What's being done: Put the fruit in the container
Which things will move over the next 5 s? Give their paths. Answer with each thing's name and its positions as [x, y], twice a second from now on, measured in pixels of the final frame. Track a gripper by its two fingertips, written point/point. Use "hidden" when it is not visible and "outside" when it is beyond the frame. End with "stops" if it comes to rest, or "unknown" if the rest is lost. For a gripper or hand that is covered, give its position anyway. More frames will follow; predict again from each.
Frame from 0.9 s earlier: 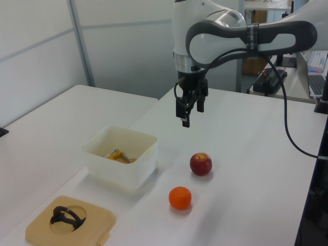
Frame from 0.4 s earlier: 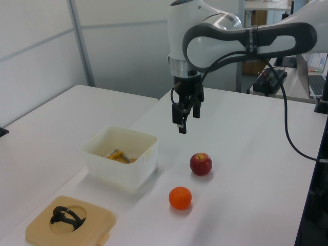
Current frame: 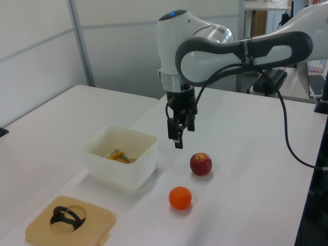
orange: [180, 198] [180, 198] [180, 198] [180, 195] [170, 171] [150, 141] [137, 147] [136, 161] stops
gripper: [190, 130]/[179, 146] [188, 157]/[178, 175] [184, 180]/[176, 199] [184, 191]/[179, 208] [174, 166]/[167, 181] [156, 131]/[147, 144] [143, 134]/[129, 145] [162, 134]/[146, 147] [197, 137]/[185, 151] [208, 151]/[198, 166] [210, 158]/[201, 170]

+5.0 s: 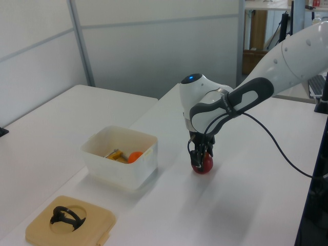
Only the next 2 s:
red apple: [202, 162] [183, 133] [152, 124] [141, 133] [143, 142]
gripper: [210, 158]/[201, 170] [194, 131]/[184, 143] [162, 116]/[151, 128] [150, 129]/[137, 140] [155, 126]/[138, 137]

